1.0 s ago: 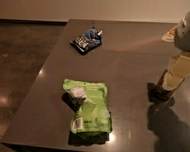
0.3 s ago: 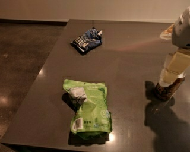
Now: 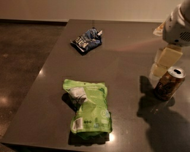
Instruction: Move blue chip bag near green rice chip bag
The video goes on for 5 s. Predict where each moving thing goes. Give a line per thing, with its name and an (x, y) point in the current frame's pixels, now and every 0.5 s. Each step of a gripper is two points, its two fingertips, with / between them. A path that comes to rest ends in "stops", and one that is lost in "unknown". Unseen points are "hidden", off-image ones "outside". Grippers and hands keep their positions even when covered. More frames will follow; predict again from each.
blue chip bag: (88, 40) (88, 40) (88, 40) (88, 40) (88, 40) (88, 40) (88, 40) (87, 41) (85, 41) (84, 41) (83, 40)
robot gripper: (153, 78)/(154, 33) (136, 68)/(141, 29) (122, 61)/(131, 26) (110, 56)/(122, 25) (102, 54)/(113, 26) (93, 52)/(104, 26) (84, 52)/(96, 29) (77, 53)/(89, 32) (73, 54)/(85, 34) (74, 54)/(84, 36) (78, 52)/(84, 39)

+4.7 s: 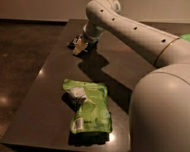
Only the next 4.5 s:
blue chip bag: (84, 41) (83, 40) (85, 40) (88, 41) (90, 43) (94, 50) (95, 57) (93, 64) (93, 69) (94, 71)
robot gripper: (75, 54)/(83, 37) (80, 50)/(84, 40) (85, 47)/(87, 41) (90, 46)/(92, 40) (94, 49)/(96, 42) (99, 56)/(100, 49) (102, 63)/(102, 55) (100, 69)/(101, 60) (99, 73)/(99, 60) (100, 78)/(99, 55)

